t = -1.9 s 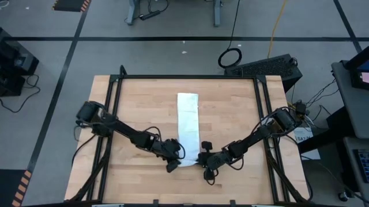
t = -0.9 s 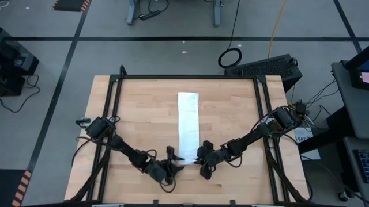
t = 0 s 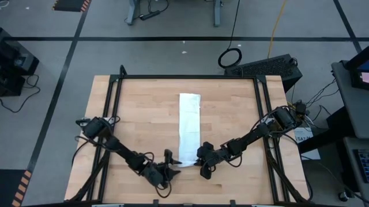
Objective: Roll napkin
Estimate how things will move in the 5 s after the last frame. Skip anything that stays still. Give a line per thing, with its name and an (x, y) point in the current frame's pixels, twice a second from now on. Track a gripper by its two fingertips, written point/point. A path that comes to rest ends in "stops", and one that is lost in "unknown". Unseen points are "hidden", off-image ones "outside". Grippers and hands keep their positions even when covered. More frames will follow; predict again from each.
robot's left gripper: (182, 163)/(181, 171) (186, 161)/(185, 169) (185, 161)/(184, 169) (184, 161)/(183, 169) (184, 160)/(183, 169) (185, 161)/(185, 161) (186, 164)/(186, 164) (188, 168)/(188, 168) (188, 166)/(188, 167) (188, 165)/(188, 165) (178, 155)/(179, 161)
robot's right gripper: (195, 164)/(196, 164) (195, 164)/(196, 164) (195, 164)/(195, 164) (195, 164)/(195, 164) (195, 164)/(195, 164) (196, 165)/(197, 164) (206, 171)/(205, 160) (202, 178)/(200, 170) (197, 168)/(197, 161) (197, 168)/(197, 163) (197, 167)/(197, 166)

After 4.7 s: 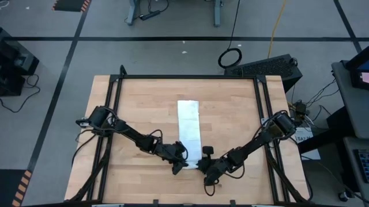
white folded napkin: (189, 135) (190, 135) (189, 136) (187, 137) (186, 138) stops
robot's left gripper: (187, 163)/(187, 165) (182, 161)/(182, 168) (186, 165)/(185, 178) (186, 165)/(185, 174) (185, 166)/(185, 167) (182, 170)/(183, 171) (182, 174)/(182, 175) (182, 172)/(182, 173) (178, 168)/(179, 174) (177, 169)/(177, 179) (181, 168)/(180, 175)
robot's right gripper: (197, 168)/(197, 165) (196, 168)/(196, 167) (195, 169)/(195, 168) (195, 170)/(195, 169) (195, 170)/(195, 166) (201, 175)/(199, 166) (196, 178)/(194, 169) (194, 174)/(193, 168) (193, 170)/(193, 170) stops

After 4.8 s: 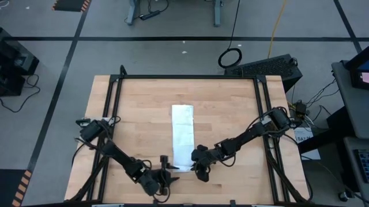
robot's left gripper: (180, 169)/(179, 178) (181, 167)/(181, 171) (181, 172)/(181, 173) (182, 172)/(182, 172) (182, 172)/(182, 172) (182, 171)/(182, 172) (177, 164)/(178, 169) (180, 167)/(179, 178) (180, 167)/(179, 175) (180, 167)/(179, 171) (179, 168)/(179, 169)
robot's right gripper: (192, 169)/(192, 168) (193, 169)/(193, 169) (198, 169)/(197, 163) (197, 179)/(196, 170) (196, 175)/(195, 168) (194, 173)/(193, 167) (194, 171)/(194, 170) (193, 170)/(193, 168) (192, 169)/(192, 168) (193, 170)/(193, 168) (198, 172)/(197, 163)

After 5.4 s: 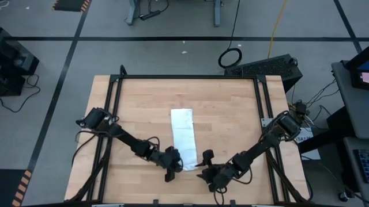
robot's left gripper: (181, 168)/(181, 169) (182, 165)/(182, 165) (182, 164)/(182, 165) (176, 159)/(176, 165) (178, 161)/(179, 167) (181, 161)/(182, 167) (183, 160)/(183, 163) (182, 167)/(182, 168) stops
robot's right gripper: (197, 175)/(195, 166) (196, 169)/(194, 161) (195, 165)/(195, 162) (195, 163)/(195, 163) (195, 162)/(195, 161) (195, 161)/(195, 160) (195, 162)/(195, 161) (197, 164)/(196, 161) (200, 174)/(199, 167) (196, 172)/(194, 166) (193, 167)/(192, 163)

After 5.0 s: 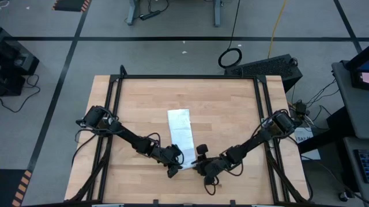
robot's left gripper: (181, 167)/(181, 168) (182, 164)/(182, 166) (176, 160)/(177, 163) (178, 161)/(179, 169) (182, 160)/(183, 168) (184, 163)/(184, 164) (183, 171)/(184, 171) (182, 171)/(182, 172) (182, 171)/(182, 172) (180, 171)/(180, 172) (174, 164)/(175, 172)
robot's right gripper: (193, 167)/(192, 163) (194, 166)/(193, 161) (194, 163)/(194, 163) (194, 162)/(194, 162) (194, 161)/(194, 161) (194, 162)/(194, 160) (201, 174)/(199, 166) (197, 174)/(195, 166) (195, 171)/(194, 166) (194, 169)/(193, 168) (193, 165)/(193, 164)

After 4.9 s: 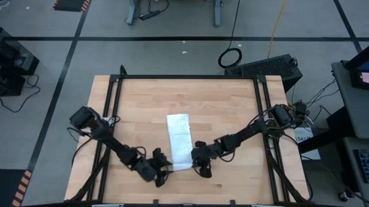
robot's left gripper: (172, 165)/(173, 173) (178, 166)/(177, 176) (182, 162)/(181, 172) (179, 162)/(179, 164) (176, 169)/(176, 169) (177, 173)/(177, 173) (177, 173)/(177, 174) (177, 174)/(177, 175) (171, 168)/(171, 176) (177, 172)/(176, 181) (178, 171)/(178, 175)
robot's right gripper: (193, 165)/(193, 165) (194, 164)/(194, 163) (194, 164)/(194, 163) (194, 164)/(194, 162) (196, 173)/(193, 164) (196, 176)/(194, 168) (194, 174)/(192, 167) (193, 174)/(193, 172) stops

